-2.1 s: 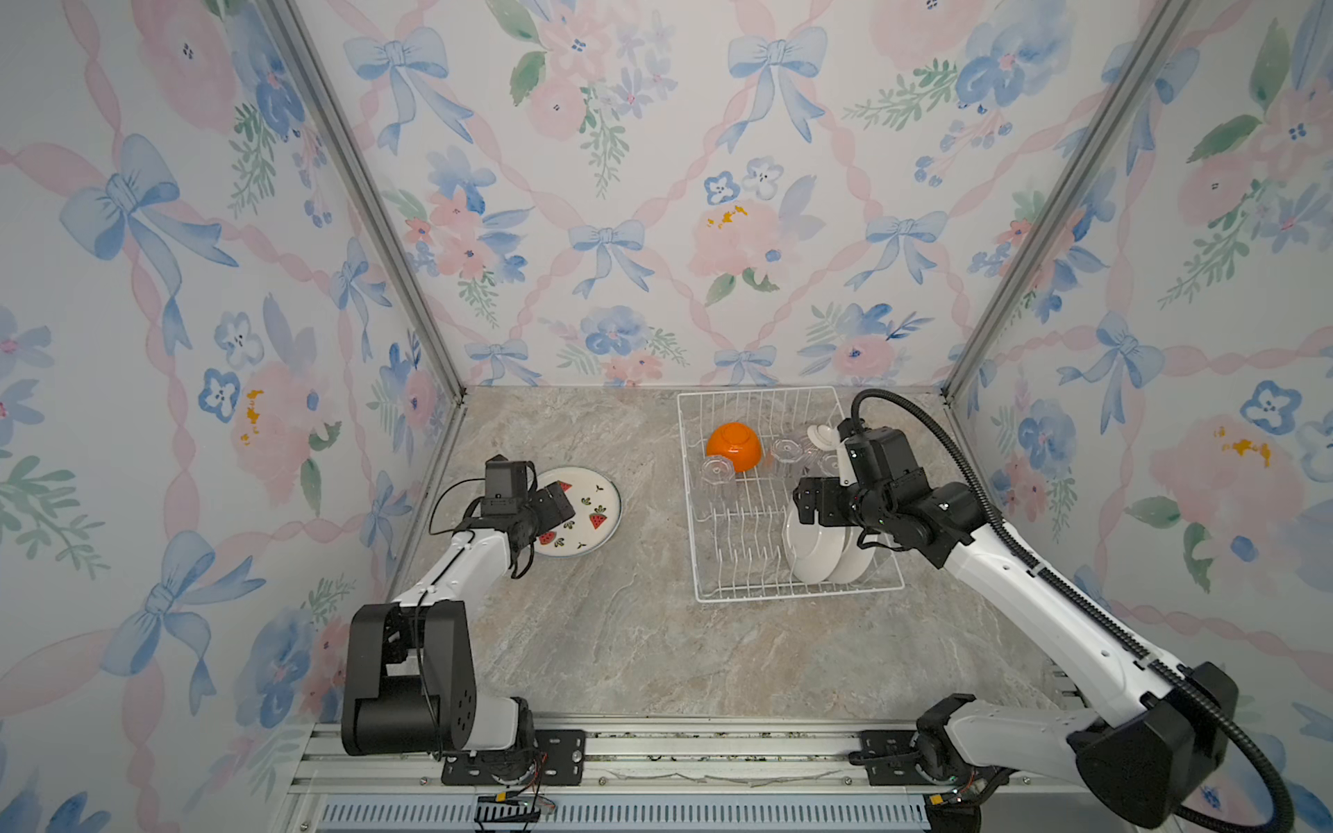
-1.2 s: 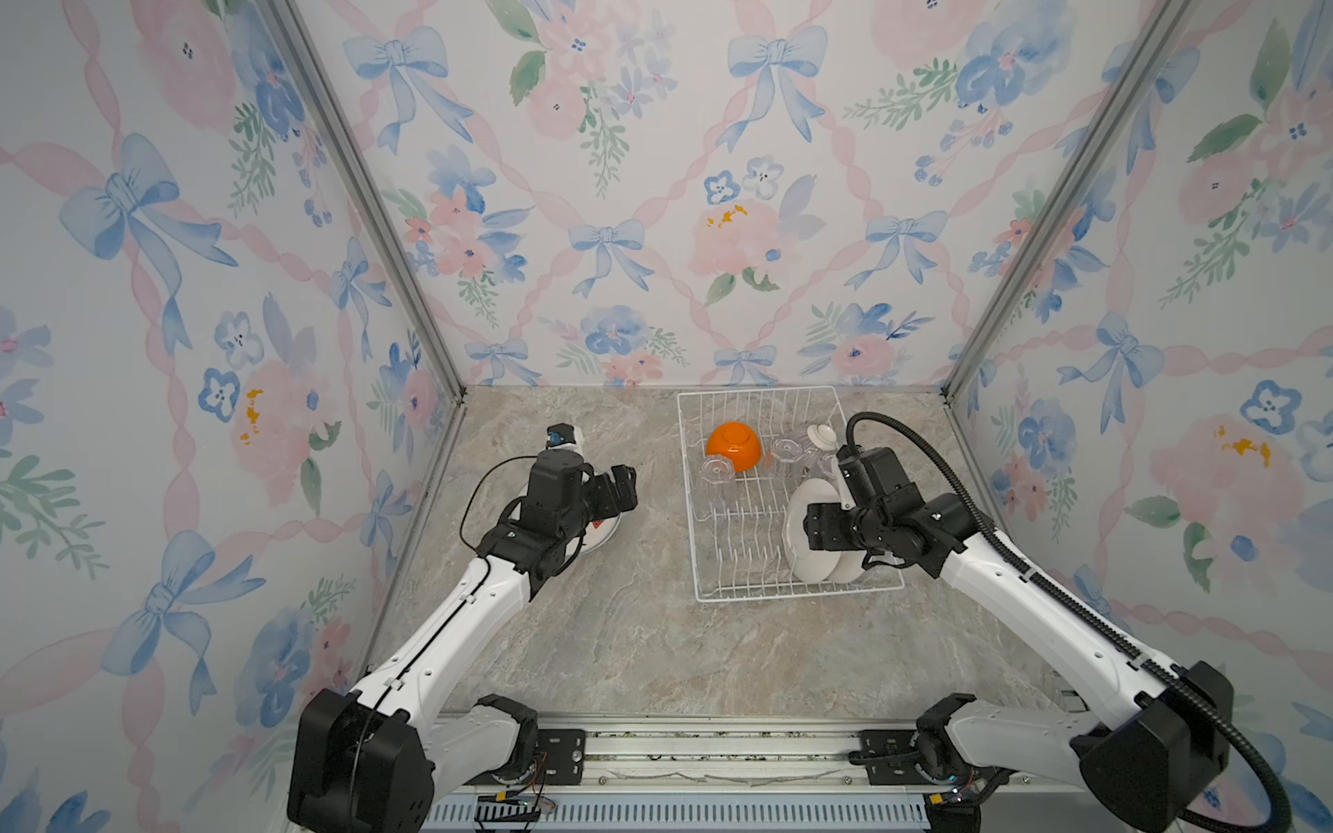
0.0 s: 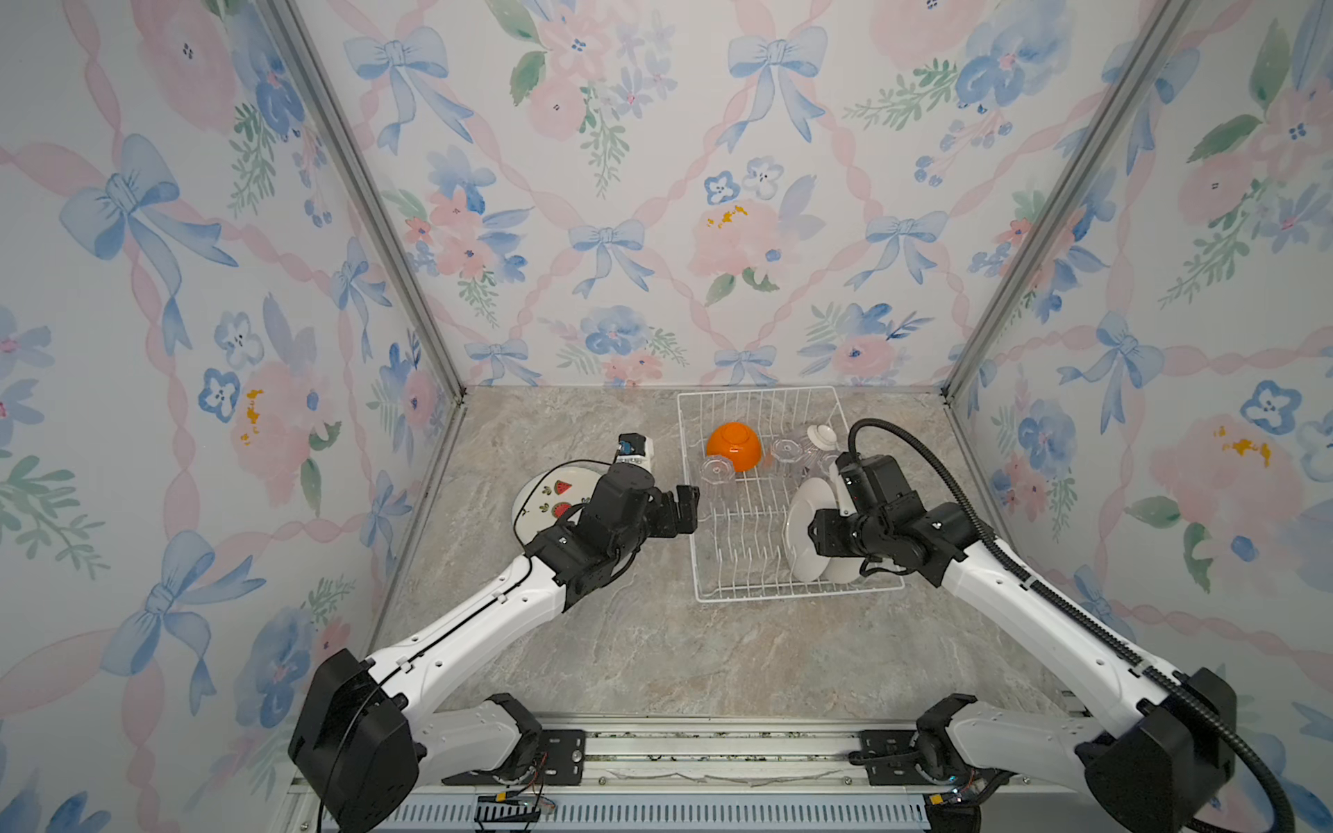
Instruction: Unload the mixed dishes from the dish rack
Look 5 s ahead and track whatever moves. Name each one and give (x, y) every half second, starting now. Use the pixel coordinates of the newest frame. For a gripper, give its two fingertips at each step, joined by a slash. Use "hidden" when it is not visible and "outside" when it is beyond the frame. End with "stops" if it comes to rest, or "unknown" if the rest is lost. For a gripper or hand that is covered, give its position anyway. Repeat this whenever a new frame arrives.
green-rimmed plate: (814, 531) (812, 529) (810, 529) (808, 527) (805, 527) (802, 527) (800, 526) (803, 516) (812, 499) (816, 481) (808, 469)
robot's left gripper: (645, 493)/(697, 492) (647, 495)/(699, 494) (647, 495)/(699, 494) (649, 496)/(701, 495) (648, 496)/(700, 495) (648, 496)/(700, 495) (647, 495)/(700, 494) (648, 495)/(701, 494) (668, 494)/(722, 505) (710, 502)/(764, 529) (746, 505)/(800, 534)
robot's right gripper: (808, 531)/(834, 531) (809, 533)/(829, 533) (807, 534)/(826, 534) (807, 534)/(820, 534) (808, 534)/(814, 534) (805, 533)/(809, 533) (802, 531)/(805, 531) (805, 521)/(808, 521) (807, 502)/(810, 502) (813, 483)/(815, 483) (806, 470)/(808, 470)

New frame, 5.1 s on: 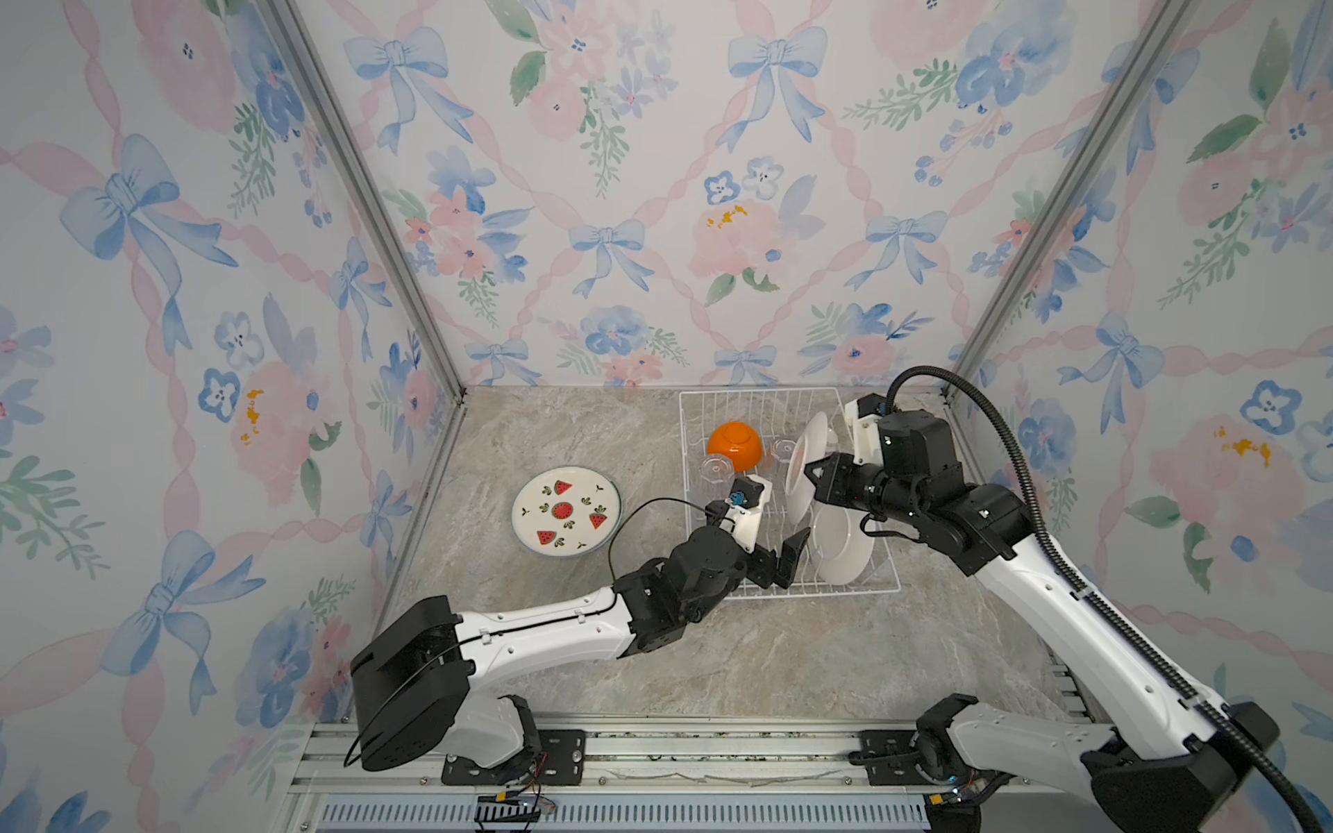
green-rimmed plate: (806, 466) (811, 462) (809, 463) (804, 464) (804, 462) (802, 462) (788, 475) (775, 487) (666, 469) (577, 485) (572, 495)
robot's left gripper: (754, 502)/(808, 531) (782, 496)/(817, 516) (786, 489)/(816, 504) (782, 487)/(808, 499) (783, 489)/(802, 497) (778, 488)/(791, 494) (763, 483)/(766, 484) (741, 481)/(743, 481) (628, 472)/(630, 472) (538, 497)/(539, 496) (527, 521)/(528, 519)
robot's right gripper: (806, 468)/(808, 469) (812, 464)/(814, 464) (807, 468)/(809, 468) (801, 467)/(803, 467) (800, 466)/(801, 467) (795, 466)/(796, 466) (788, 460)/(802, 466) (797, 463)/(817, 471) (810, 485)/(847, 497) (816, 493)/(857, 502) (815, 502)/(858, 509)

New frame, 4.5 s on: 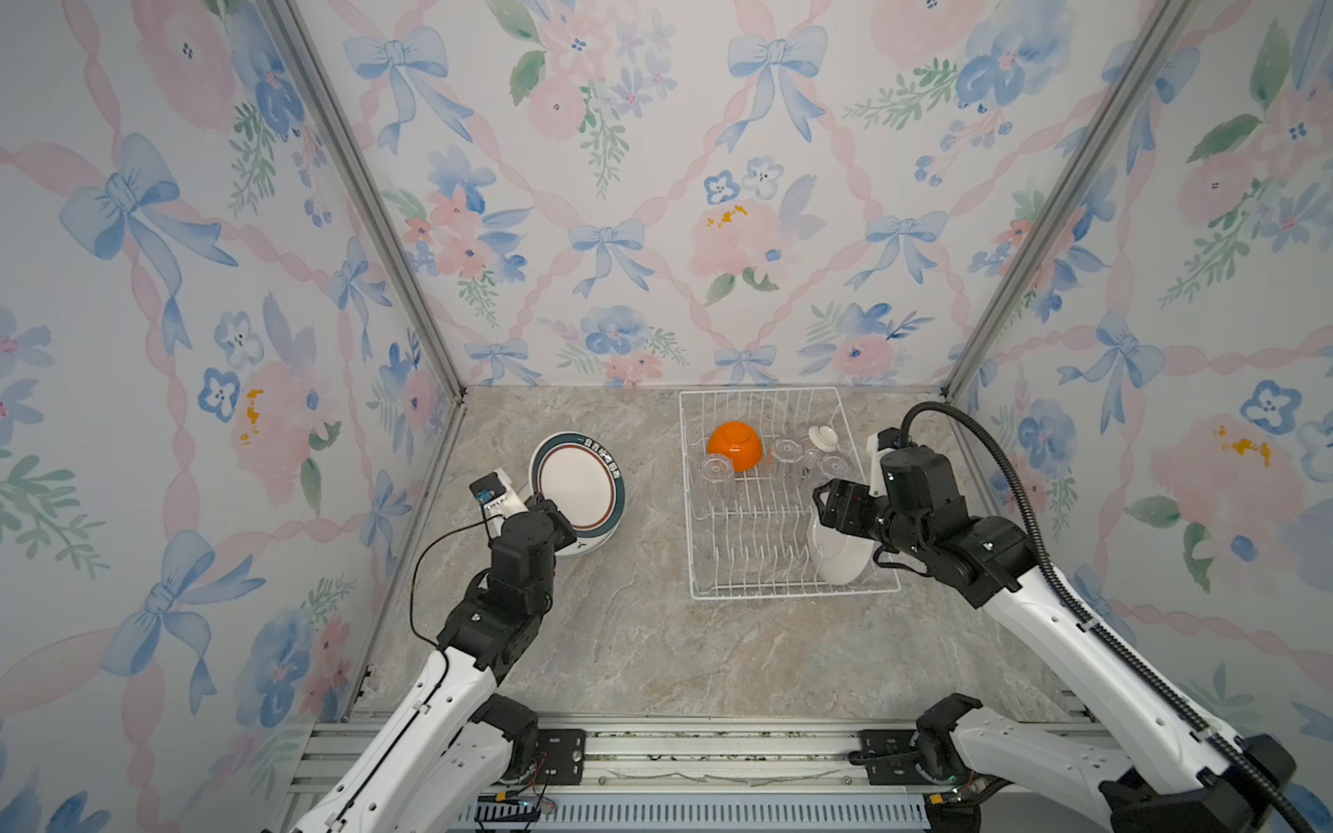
robot's left gripper: (538, 497)/(539, 496) (527, 521)/(528, 519) (527, 521)/(529, 520) (527, 519)/(532, 515) (512, 535)/(554, 505) (525, 517)/(565, 490) (564, 506)/(606, 487) (585, 509)/(629, 495) (591, 507)/(636, 493) (619, 492)/(664, 482) (637, 490)/(683, 484)
robot's right gripper: (816, 493)/(857, 502) (815, 502)/(858, 509) (816, 506)/(859, 514) (815, 506)/(859, 514) (815, 509)/(860, 517) (823, 516)/(870, 522) (834, 521)/(882, 527) (832, 525)/(878, 532) (828, 529)/(863, 535) (832, 530)/(852, 534) (836, 529)/(847, 531)

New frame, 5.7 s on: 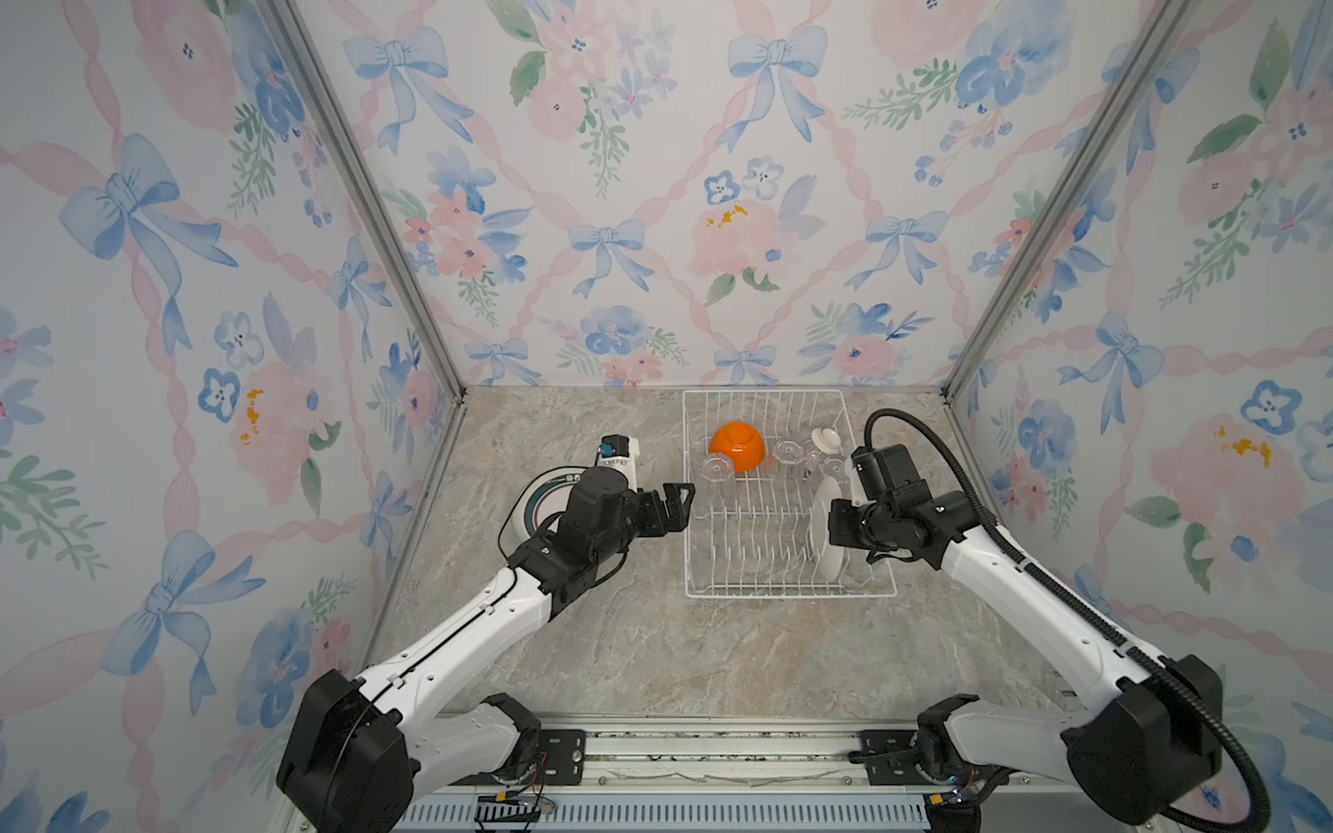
white plate with thin black rim: (829, 529) (825, 529) (826, 518) (827, 508) (832, 498) (834, 487) (835, 477) stops
robot's left gripper: (645, 493)/(692, 489) (645, 492)/(693, 490) (649, 489)/(698, 488) (671, 486)/(720, 496) (705, 492)/(755, 513) (753, 511)/(802, 541) (789, 503)/(840, 532) (801, 493)/(842, 513) (807, 495)/(834, 508) (812, 494)/(829, 503) (803, 492)/(815, 497)
robot's right gripper: (831, 525)/(837, 526) (828, 520)/(832, 521) (828, 507)/(831, 508) (829, 489)/(831, 490) (834, 480)/(836, 481) (836, 473)/(838, 474) (838, 467)/(840, 468) (836, 468)/(837, 470) (832, 468)/(833, 470) stops

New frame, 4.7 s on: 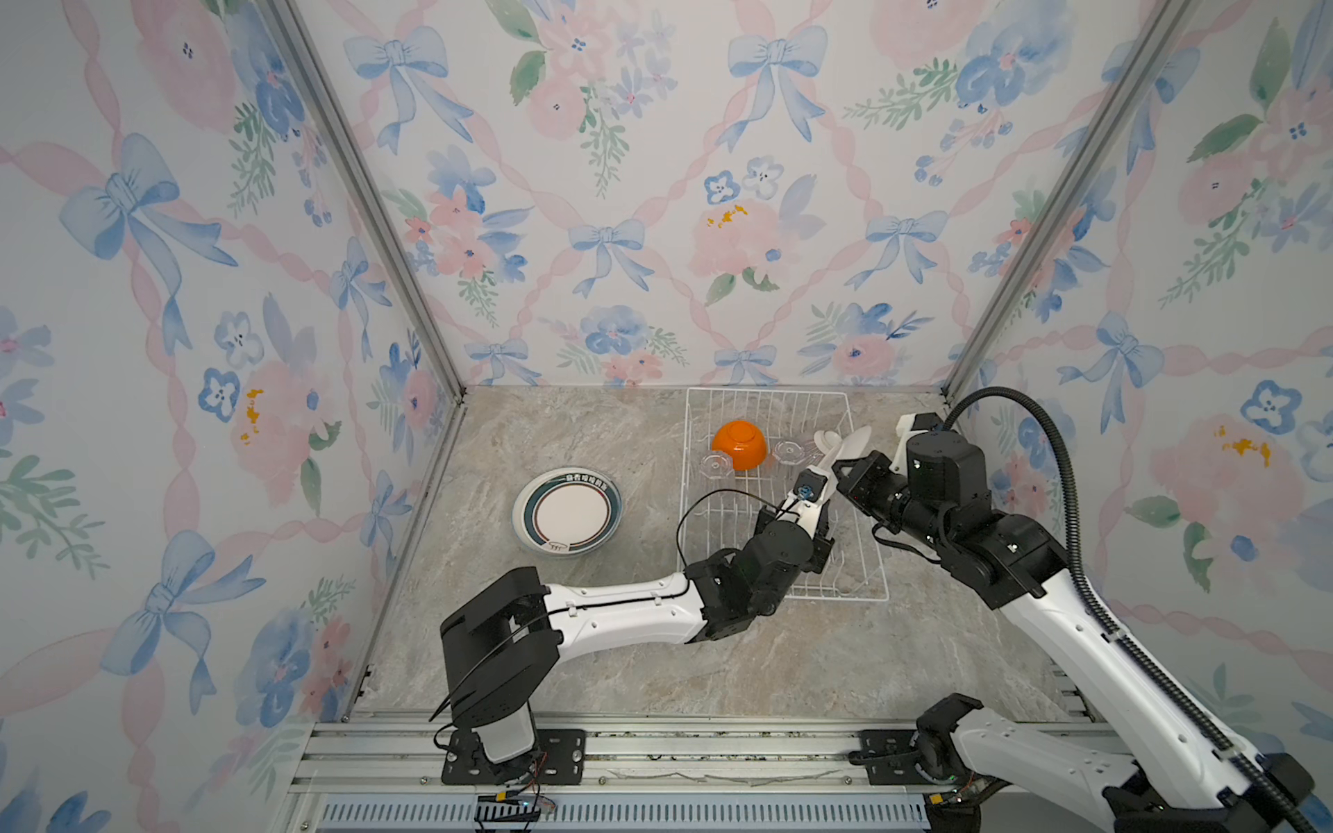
white plate with thin black rim: (835, 477) (824, 477) (818, 479) (806, 479) (746, 463) (652, 450) (594, 477) (572, 500) stops
robot's left gripper: (811, 493)/(827, 501) (798, 490)/(809, 495) (791, 487)/(798, 489) (786, 481)/(788, 481) (736, 475)/(738, 475) (619, 464)/(621, 464) (537, 494)/(539, 494) (542, 516)/(544, 515) (537, 520)/(538, 519) (530, 517)/(532, 516) (523, 528)/(548, 506)
robot's right gripper: (834, 466)/(835, 467) (821, 463)/(822, 465) (810, 459)/(816, 465) (811, 455)/(825, 469) (835, 468)/(851, 484) (836, 487)/(856, 500) (820, 491)/(857, 506) stops

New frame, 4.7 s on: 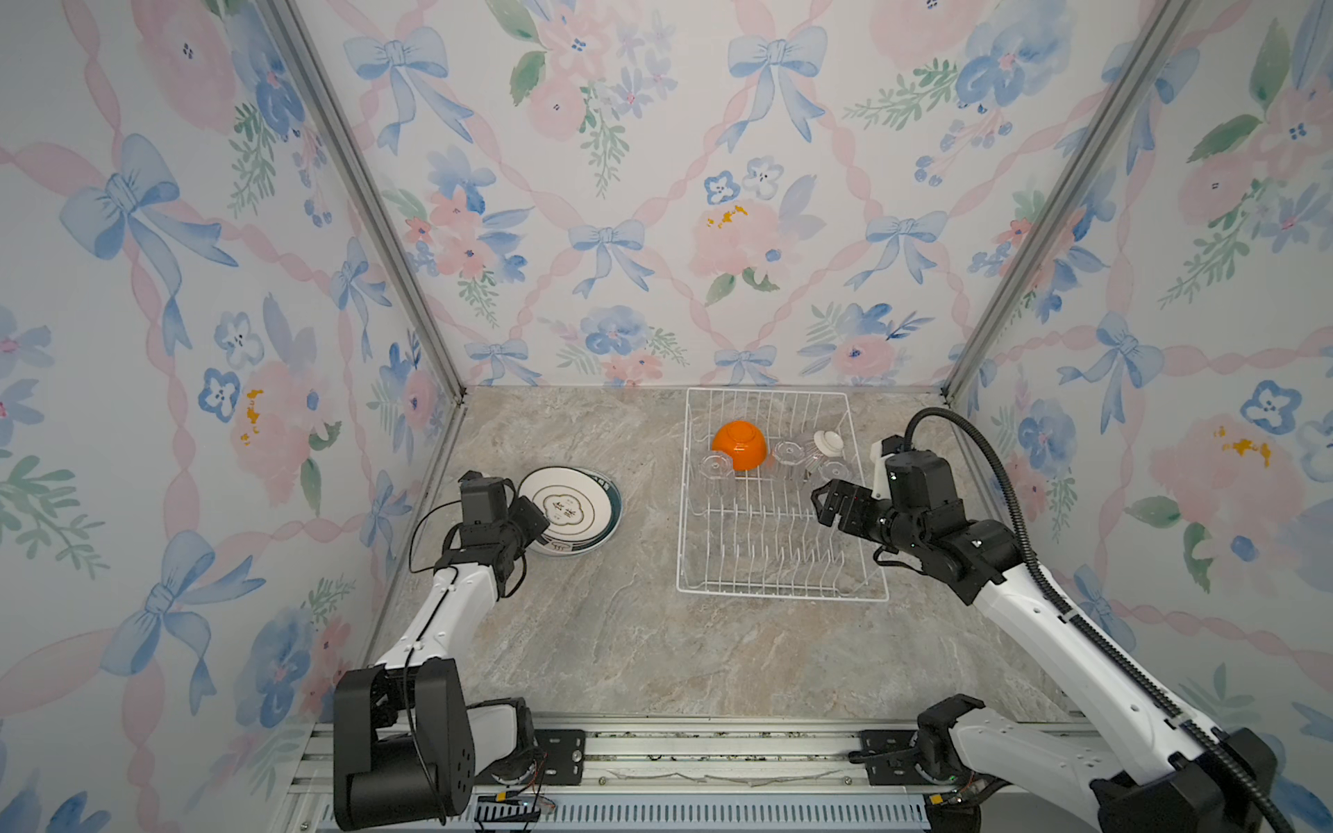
clear glass cup: (716, 466) (716, 466) (716, 466) (716, 466) (716, 466) hidden hidden hidden hidden hidden (744, 458)
robot's left gripper: (529, 520)/(538, 511) (523, 531)/(554, 504) (526, 511)/(565, 483) (563, 500)/(608, 487) (580, 504)/(626, 495) (588, 501)/(636, 493) (584, 500)/(633, 492) (583, 500)/(632, 492) (587, 504)/(635, 496) (595, 503)/(642, 495) (640, 482)/(681, 477)
robot's right gripper: (812, 495)/(859, 510) (812, 497)/(859, 512) (802, 500)/(850, 513) (769, 520)/(818, 525) (719, 483)/(763, 481) (702, 483)/(741, 480) (694, 477)/(733, 474) (695, 468)/(730, 466) (705, 464)/(737, 463) (729, 457)/(762, 459) (743, 453)/(774, 462)

